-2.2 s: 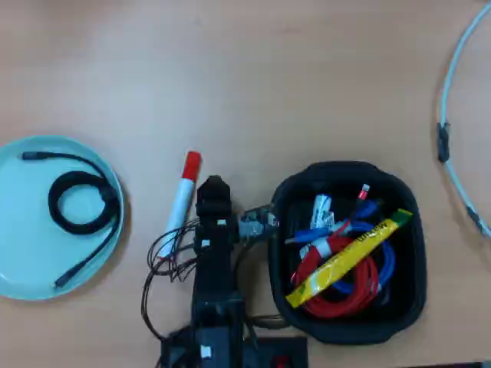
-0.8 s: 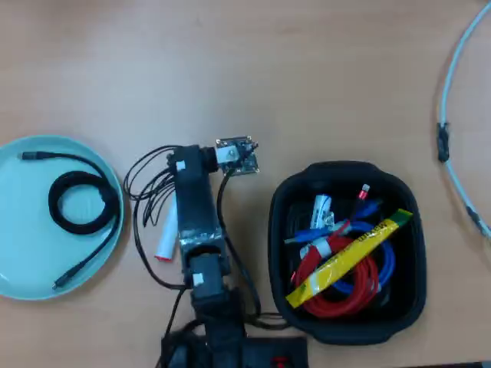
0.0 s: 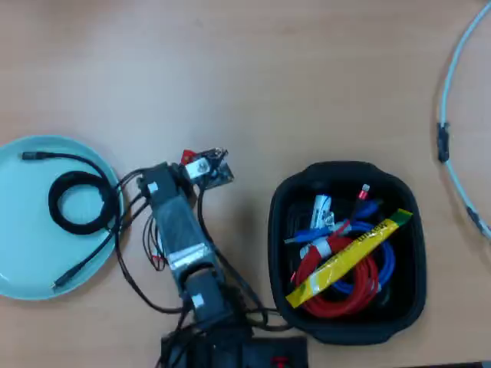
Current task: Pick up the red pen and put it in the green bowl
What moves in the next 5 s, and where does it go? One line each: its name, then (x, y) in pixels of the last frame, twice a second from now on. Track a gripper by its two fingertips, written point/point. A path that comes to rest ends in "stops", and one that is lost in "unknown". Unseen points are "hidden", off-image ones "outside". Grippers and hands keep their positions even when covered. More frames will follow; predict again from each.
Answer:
white marker pen with red cap: (179, 205) (179, 205) (179, 205) (179, 205) (179, 205) (176, 205) (174, 205) (173, 205) (170, 208) (153, 213) (117, 215)
gripper: (161, 206)/(176, 216) (155, 219)/(173, 225) (153, 220)/(171, 225) (148, 221)/(173, 227) (148, 218)/(182, 230) (153, 216)/(185, 228) (169, 221)/(178, 224) (168, 220)/(176, 225) (162, 219)/(170, 225) (157, 221)/(165, 228) (129, 213)/(137, 222)

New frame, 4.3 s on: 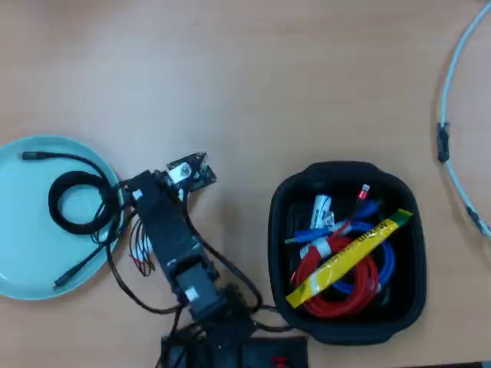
white marker pen with red cap: (168, 212) (131, 214) (95, 216) (58, 219) (44, 222) (36, 231) (32, 233) (19, 219) (13, 212) stops
gripper: (158, 220)/(167, 226) (144, 221)/(152, 229) (102, 226)/(112, 233) (45, 219)/(57, 226) (24, 222)/(36, 228) (15, 232)/(27, 237) (26, 237)/(29, 238) (15, 233)/(31, 239) outside/(27, 238) (45, 203)/(67, 217) (124, 143)/(134, 162)

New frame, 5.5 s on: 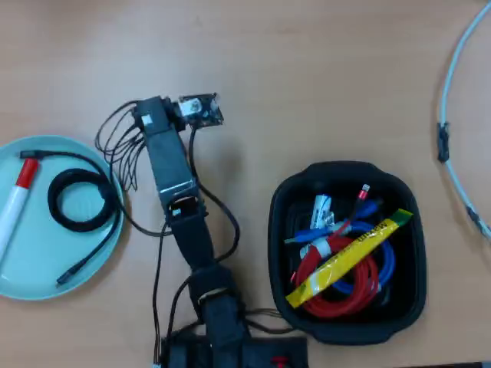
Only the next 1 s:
gripper: (161, 144)/(166, 162) (175, 171)/(179, 189) (190, 177)/(193, 196)

